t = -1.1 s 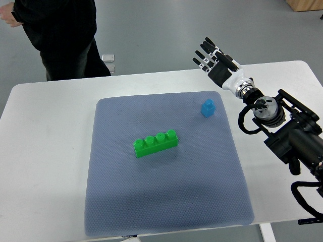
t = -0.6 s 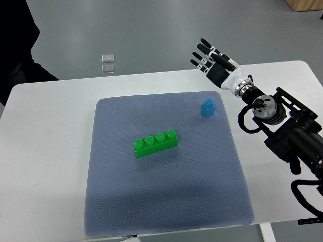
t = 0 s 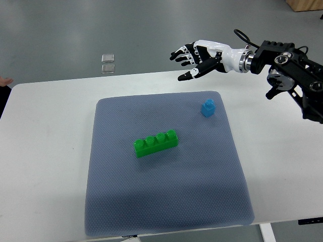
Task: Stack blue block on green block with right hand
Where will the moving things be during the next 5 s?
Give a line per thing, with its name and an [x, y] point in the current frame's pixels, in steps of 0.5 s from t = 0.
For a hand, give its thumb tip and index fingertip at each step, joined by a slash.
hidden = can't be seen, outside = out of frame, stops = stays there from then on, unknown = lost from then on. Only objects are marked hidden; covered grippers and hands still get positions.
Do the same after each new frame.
small blue block: [208, 108] [208, 108] [208, 108] [208, 108] [208, 108] [207, 107] [206, 108] [204, 110] [200, 106] [182, 107] [168, 116]
black and white robot hand: [179, 79]/[171, 54] [212, 111]/[195, 96] [211, 113]/[196, 98] [211, 114]/[197, 99] [210, 114]/[198, 102] [208, 110]/[199, 103] [206, 111]/[197, 105] [204, 112]/[195, 106] [199, 109]/[191, 103] [182, 110]/[171, 105] [168, 119]/[157, 114]

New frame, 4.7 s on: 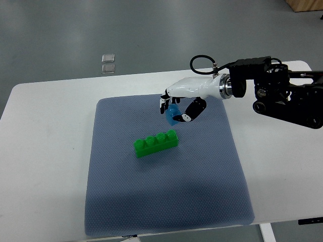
small blue block: [173, 115] [165, 117] [163, 126] [161, 128] [159, 130] [159, 132] [160, 133] [162, 134] stops
black and white robot hand: [173, 118]/[162, 113] [165, 121]/[154, 115] [162, 129]/[152, 123] [160, 131]/[150, 125] [158, 133]/[149, 127] [158, 135]/[148, 129] [159, 136]/[149, 129] [160, 137]/[151, 130] [162, 136]/[153, 129] [162, 136]/[153, 130] [165, 140]/[151, 129]

